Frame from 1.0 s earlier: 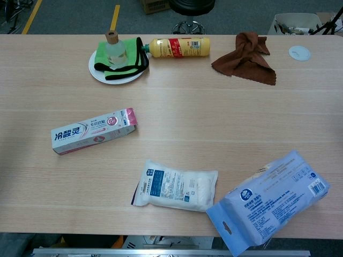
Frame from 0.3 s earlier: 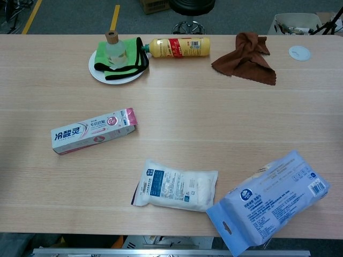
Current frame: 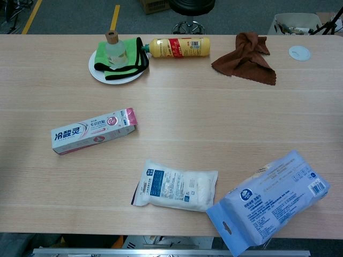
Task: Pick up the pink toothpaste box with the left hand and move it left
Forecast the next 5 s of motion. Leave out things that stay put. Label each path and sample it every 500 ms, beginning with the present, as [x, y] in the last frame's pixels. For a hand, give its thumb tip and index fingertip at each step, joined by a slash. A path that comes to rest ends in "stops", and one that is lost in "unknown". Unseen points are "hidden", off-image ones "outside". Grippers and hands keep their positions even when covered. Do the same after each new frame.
left robot hand: outside outside [26, 130]/[33, 83] [50, 141]/[61, 96] [68, 141]/[78, 99] [77, 140]/[87, 98] [83, 142]/[92, 102] [83, 146]/[92, 107] [84, 147]/[93, 115] [83, 144]/[91, 117] [81, 141]/[88, 114]

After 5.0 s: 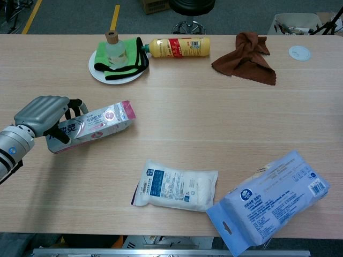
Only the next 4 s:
pink and white toothpaste box: [89, 127] [61, 100] [46, 85] [36, 80] [35, 87] [41, 85] [45, 105] [53, 120] [62, 128]
left robot hand: [81, 141]/[88, 114] [49, 115]/[61, 86] [20, 99]/[41, 72] [4, 88]/[31, 66] [17, 103]/[26, 72] [29, 100]/[34, 68] [31, 119]/[40, 92] [40, 133]/[49, 108] [40, 139]/[53, 109]

